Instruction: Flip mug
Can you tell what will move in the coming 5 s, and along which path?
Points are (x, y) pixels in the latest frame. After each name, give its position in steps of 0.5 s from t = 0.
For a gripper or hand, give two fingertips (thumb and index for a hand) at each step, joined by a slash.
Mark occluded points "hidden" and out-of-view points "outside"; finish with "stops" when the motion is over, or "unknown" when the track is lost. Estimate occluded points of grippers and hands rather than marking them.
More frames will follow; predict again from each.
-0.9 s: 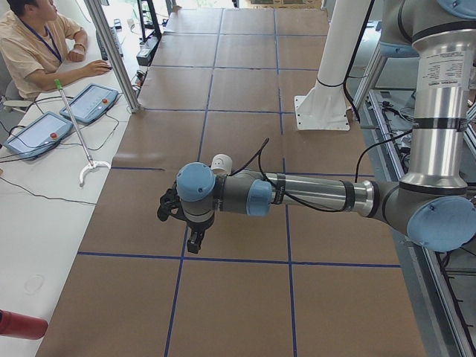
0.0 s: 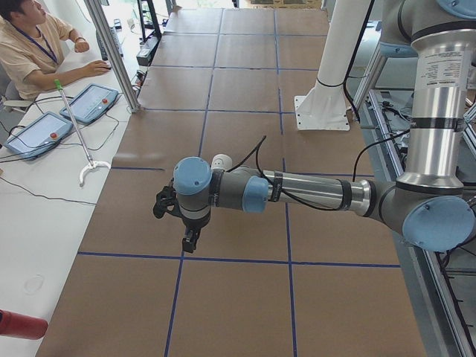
white mug with black handle: (221, 166) (221, 166) (221, 166) (221, 166) (221, 166) (221, 166) (221, 166) (221, 166) (221, 165) (219, 157) (216, 144)
black robot gripper: (187, 252)/(190, 247) (195, 236)/(197, 231) (202, 220)/(205, 216) (213, 218)/(214, 213) (222, 211)/(222, 205) (224, 194)/(224, 188) (224, 183)/(224, 176) (223, 177)/(223, 170) (222, 171)/(222, 166) (220, 162)/(220, 158) (216, 148)/(216, 145)
hand on the left: (76, 51)/(80, 51) (93, 43)/(99, 42) (110, 36)/(118, 33) (110, 36)/(117, 33) (109, 36)/(116, 33) (106, 38)/(113, 36) (104, 40)/(111, 38) (102, 41)/(109, 40) (101, 42)/(107, 42) stops

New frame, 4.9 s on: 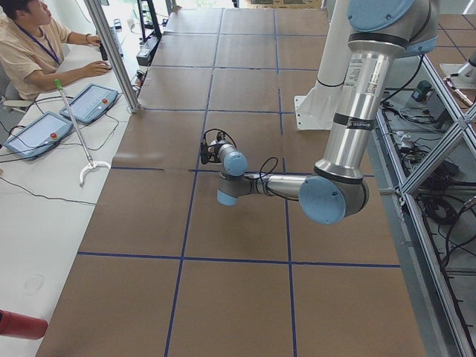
white mug with black handle: (217, 149) (212, 133) (215, 122) (222, 117) (230, 111) stops
black robot gripper: (218, 154)/(218, 150) (212, 134)/(213, 131) (213, 121)/(215, 119) (221, 115)/(222, 112) (229, 108)/(229, 105) (230, 101)/(231, 98) (219, 113)/(220, 110) (200, 140)/(202, 136) (198, 184)/(200, 180) (198, 231)/(200, 226) (199, 277)/(201, 272)
hand on the left: (98, 43)/(105, 44) (98, 44)/(104, 44) (89, 50)/(94, 51) (75, 60)/(76, 63) (60, 71)/(59, 75) (56, 74)/(54, 79) stops

